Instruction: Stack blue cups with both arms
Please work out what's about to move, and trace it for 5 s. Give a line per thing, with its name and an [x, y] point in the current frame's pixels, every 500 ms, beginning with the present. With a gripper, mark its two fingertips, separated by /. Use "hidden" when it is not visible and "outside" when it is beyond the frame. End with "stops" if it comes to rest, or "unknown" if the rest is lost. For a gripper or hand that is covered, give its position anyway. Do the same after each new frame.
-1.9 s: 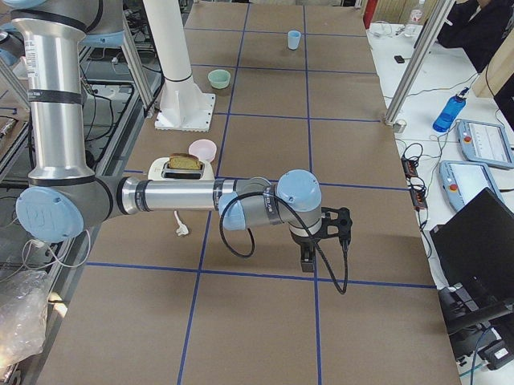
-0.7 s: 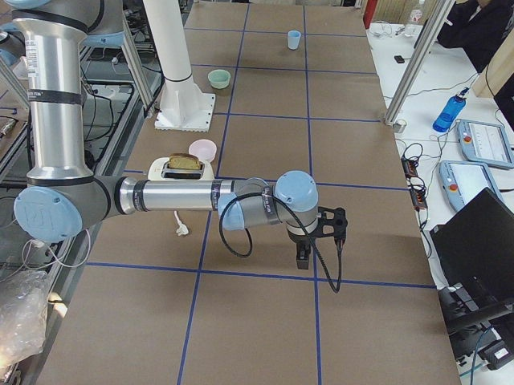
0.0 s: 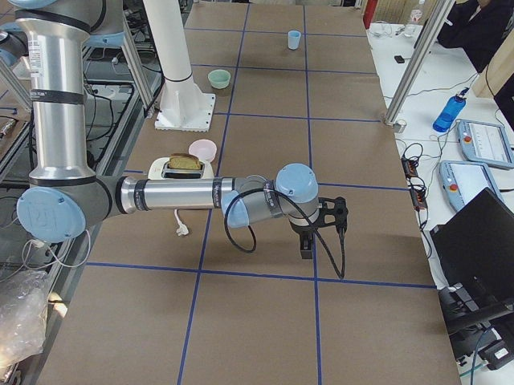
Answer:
light blue cup: [294, 40] [294, 40] [294, 40] [294, 40] [294, 40] [294, 40] [294, 40] [294, 40] [294, 40] [296, 43] [298, 51]
robot's left gripper: outside [302, 4]/[299, 11] [307, 14]/[304, 21] [306, 21]/[302, 28] [304, 25]/[301, 32] [301, 25]/[297, 31] [300, 26]/[296, 33] [299, 28]/[296, 35] [298, 31]/[296, 35] [298, 34]/[298, 34] [303, 35]/[302, 35]
robot's right gripper: [309, 223]/[309, 252] [312, 213]/[313, 240] [312, 208]/[313, 235] stops

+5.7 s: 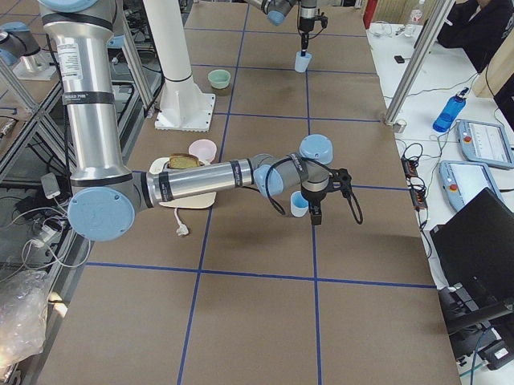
light blue cup: [302, 62] [294, 72] [286, 81] [284, 85] [283, 85] [283, 86] [283, 86] [283, 86] [281, 89] [279, 93] [279, 96]
light blue cup: [300, 205] [300, 205] [300, 205] [300, 205] [300, 205] [300, 205] [300, 205] [301, 204] [304, 196] [308, 188] [311, 182]
robot's left gripper: [302, 56]/[302, 56] [291, 70]/[291, 70] [283, 76]/[284, 76] [283, 78]/[283, 79] [282, 79]/[283, 79] [282, 79]/[282, 79] [282, 79]/[282, 79] [282, 79]/[282, 79] [282, 79]/[282, 79] [278, 84]/[278, 84] [277, 90]/[277, 91]
robot's right gripper: [311, 200]/[314, 223] [313, 195]/[317, 216] [317, 193]/[320, 214] [316, 199]/[319, 221] [312, 198]/[314, 220] [305, 196]/[306, 217] [302, 196]/[303, 217] [302, 201]/[303, 214] [303, 207]/[303, 208] [307, 198]/[307, 199] [313, 183]/[313, 184]

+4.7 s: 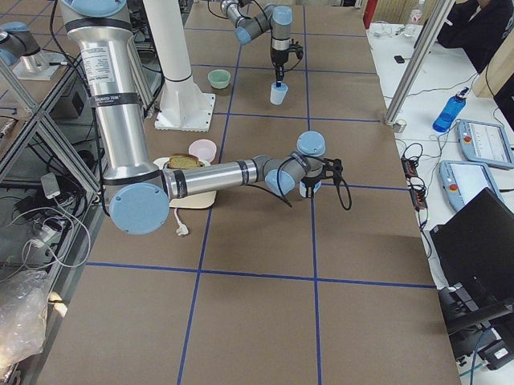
light blue cup: [279, 94] [279, 97] [280, 101] [280, 104] [280, 105] stops
light blue cup: [309, 185] [312, 180] [314, 175] [316, 172] [316, 172] [316, 172] [318, 166] [319, 160] [317, 149] [306, 121] [297, 107]
robot's left gripper: [277, 87]/[277, 87] [277, 92]/[277, 92] [278, 95]/[278, 96] [279, 97]/[279, 97] [279, 98]/[279, 99] [279, 100]/[280, 101] [279, 100]/[280, 102] [279, 92]/[280, 100] [286, 64]/[287, 70] [299, 36]/[298, 41] [305, 17]/[302, 24]
robot's right gripper: [310, 192]/[310, 192] [314, 180]/[314, 180] [316, 176]/[316, 177] [317, 176]/[317, 177] [317, 176]/[317, 177] [316, 177]/[316, 177] [317, 177]/[317, 177] [317, 175]/[317, 175] [320, 153]/[320, 153] [307, 123]/[306, 123] [294, 105]/[294, 106]

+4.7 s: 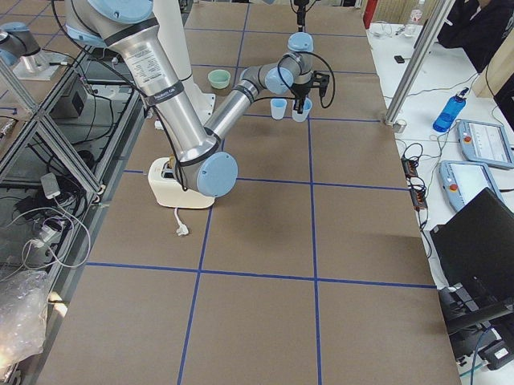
light blue cup: [301, 110] [294, 104] [288, 99] [284, 95] stops
robot's left gripper: [302, 27]/[300, 33] [307, 12]/[304, 19] [306, 3]/[303, 10] [303, 0]/[300, 6] [300, 3]/[297, 8] stops
robot's right gripper: [301, 114]/[300, 114] [289, 102]/[289, 102] [283, 98]/[283, 99] stops

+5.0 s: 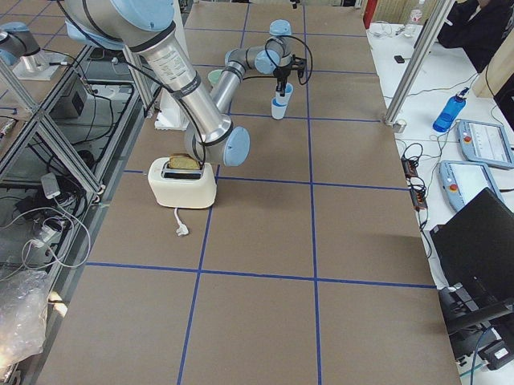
light blue cup: [284, 94] [283, 94] [282, 96] [281, 98] [280, 101] stops
robot's right gripper: [282, 96]/[282, 96] [282, 96]/[282, 96] [281, 98]/[281, 98] [279, 97]/[279, 98] [278, 97]/[278, 97] [279, 95]/[278, 100] [287, 93]/[285, 107] [312, 123]/[315, 140] [319, 169]/[326, 189] [315, 206]/[322, 230] [312, 213]/[317, 238]

